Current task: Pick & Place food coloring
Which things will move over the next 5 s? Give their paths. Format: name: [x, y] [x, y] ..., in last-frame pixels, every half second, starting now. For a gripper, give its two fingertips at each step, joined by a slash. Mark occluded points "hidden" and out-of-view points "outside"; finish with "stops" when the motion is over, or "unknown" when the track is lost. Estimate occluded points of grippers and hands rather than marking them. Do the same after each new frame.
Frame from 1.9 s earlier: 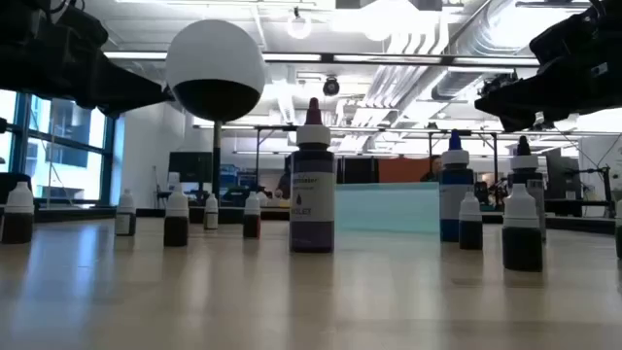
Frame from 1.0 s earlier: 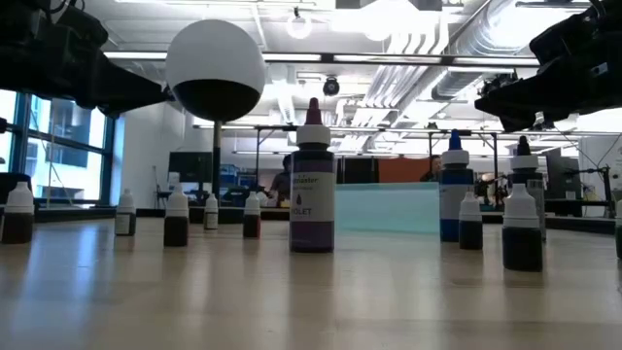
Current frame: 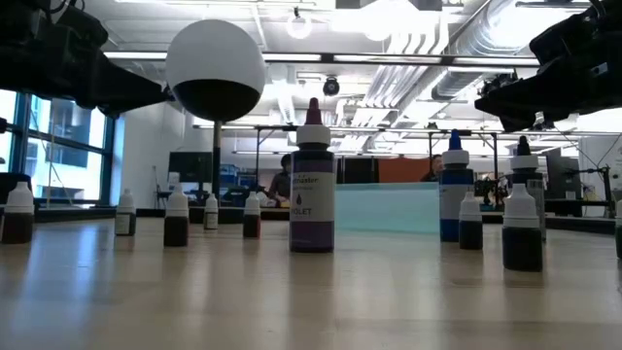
robot's left gripper: [166, 97]/[162, 90] [166, 97]/[162, 90] [166, 97]/[162, 90] [166, 97]/[162, 90] [166, 97]/[162, 90] [166, 97]/[162, 90] [167, 51]/[164, 42] [165, 37]/[161, 26] stops
robot's right gripper: [488, 98]/[476, 105] [488, 98]/[476, 105] [488, 98]/[476, 105] [488, 98]/[476, 105] [481, 102]/[472, 108] [475, 99]/[468, 104] [486, 76]/[475, 87] [510, 119]/[493, 126] [494, 156]/[484, 160] [486, 160]/[484, 161] [452, 70]/[452, 71]

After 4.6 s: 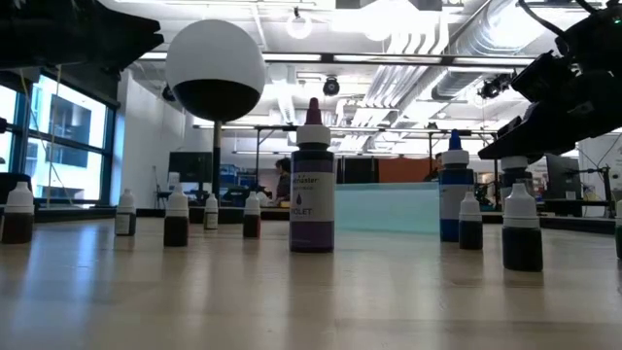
large bottle with black nozzle: [517, 192] hidden hidden hidden hidden hidden hidden hidden hidden [446, 194] [446, 194]
large blue food coloring bottle: [456, 189] [456, 189] [456, 189] [456, 189] [456, 189] [456, 189] [454, 189] [450, 189] [446, 189] [431, 182] [421, 162]
robot's right gripper: [482, 154]/[480, 155] [451, 64]/[451, 65] [430, 130]/[432, 131] [426, 170]/[428, 171] [410, 145]/[416, 146] [419, 100]/[408, 107] [430, 128]/[418, 133] [425, 145]/[419, 149] [425, 146]/[417, 150] [408, 135]/[406, 137] [408, 130]/[410, 130]

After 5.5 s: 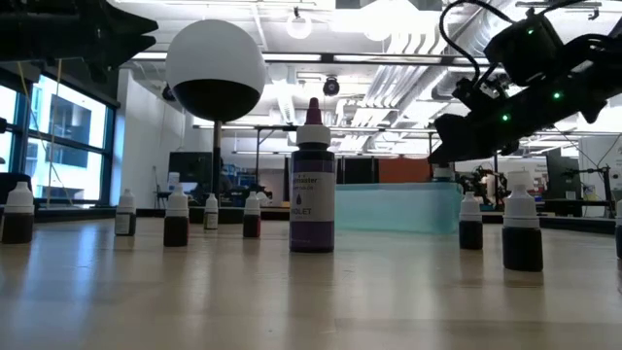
large red food coloring bottle: hidden hidden hidden hidden hidden [403, 126] [418, 166] [431, 192] stops
robot's left gripper: [157, 37]/[159, 24] [157, 37]/[159, 24] [157, 37]/[159, 24] [159, 27]/[157, 12] [159, 27]/[158, 13] [159, 28]/[158, 13] [160, 38]/[161, 25] [160, 39]/[161, 25] [161, 32]/[159, 18] [189, 7]/outside [295, 93]/[287, 78]
robot's right gripper: [428, 162]/[432, 162] [413, 134]/[418, 135] [366, 65]/[369, 71] [287, 137]/[292, 139] [291, 156]/[293, 156] [349, 89]/[351, 89] [398, 137]/[400, 136] [411, 160]/[414, 159] [389, 111]/[392, 111] [405, 46]/[407, 48] [412, 59]/[413, 61]

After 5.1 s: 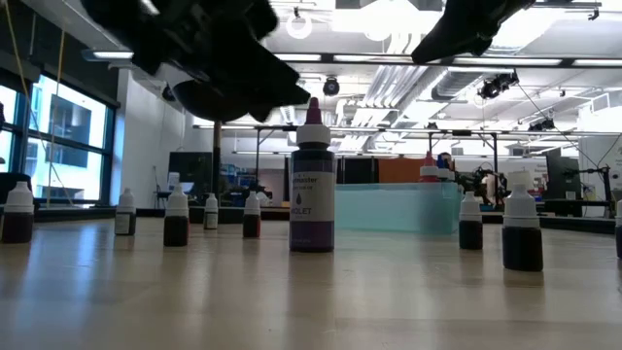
large violet food coloring bottle: [312, 180] [312, 180] [342, 150] [372, 121] [400, 123] [428, 134] [434, 168] [433, 193] [429, 193] stops
robot's left gripper: [310, 98]/[299, 80] [328, 99]/[311, 79] [324, 134]/[314, 124] [372, 78]/[372, 70] [404, 109]/[407, 105] [434, 104]/[439, 100] [429, 146]/[435, 144] [432, 162]/[440, 160] [409, 101]/[416, 96] [267, 50]/[252, 28] [263, 152]/[248, 142]
robot's right gripper: [412, 59]/[413, 61] [414, 61]/[415, 64] [414, 61]/[415, 64] [415, 62]/[416, 65] [424, 76]/[426, 78] [457, 105]/[459, 105] [458, 106]/[460, 106] [459, 107]/[461, 108] [460, 108]/[462, 109] [430, 94]/[431, 98] [421, 95]/[421, 99]

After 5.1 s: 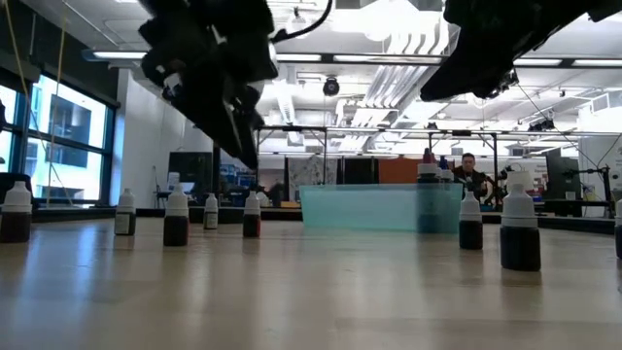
small dark red dropper bottle: [252, 216] [252, 216] [252, 216] [304, 158] [345, 144] [348, 198] [349, 212] stops
small dark blue dropper bottle: [470, 222] [470, 222] [470, 222] [470, 222] [470, 222] [470, 222] [470, 222] [470, 222] [494, 222] [527, 224] [535, 223]
robot's left gripper: [256, 166]/[241, 156] [266, 220]/[254, 216] [260, 235]/[250, 234] [302, 196]/[301, 196] [371, 137]/[373, 137] [348, 193]/[353, 193] [348, 186]/[356, 186] [333, 100]/[339, 95] [324, 76]/[327, 69] stops
robot's right gripper: [421, 95]/[421, 99] [421, 94]/[421, 98] [421, 93]/[420, 97] [417, 91]/[417, 94] [417, 91]/[416, 94] [416, 94]/[417, 97] [418, 94]/[418, 98] [456, 162]/[450, 167] [469, 214]/[461, 218] [499, 188]/[486, 194] [510, 216]/[499, 218]

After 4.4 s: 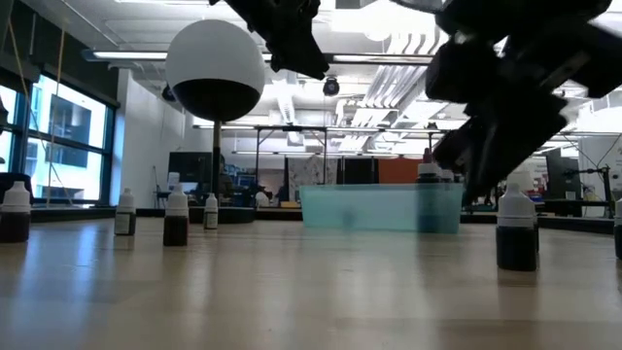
small dark blue dropper bottle: [526, 224] [534, 223] [541, 223] [532, 221] [529, 215] [370, 96] [365, 156] [372, 211] hidden hidden hidden
robot's left gripper: [324, 76]/[328, 69] [324, 76]/[328, 69] [324, 76]/[328, 69] [324, 77]/[328, 69] [267, 71]/[267, 63] [232, 50]/[234, 43] stops
robot's right gripper: [484, 189]/[473, 195] [517, 217]/[506, 219] [519, 215]/[502, 219] [539, 231]/[520, 232] [524, 224]/[515, 227] [343, 75]/[341, 76] [358, 180]/[359, 180] [370, 216]/[371, 214] [381, 177]/[377, 175] [438, 103]/[414, 116] [524, 184]/[478, 194]

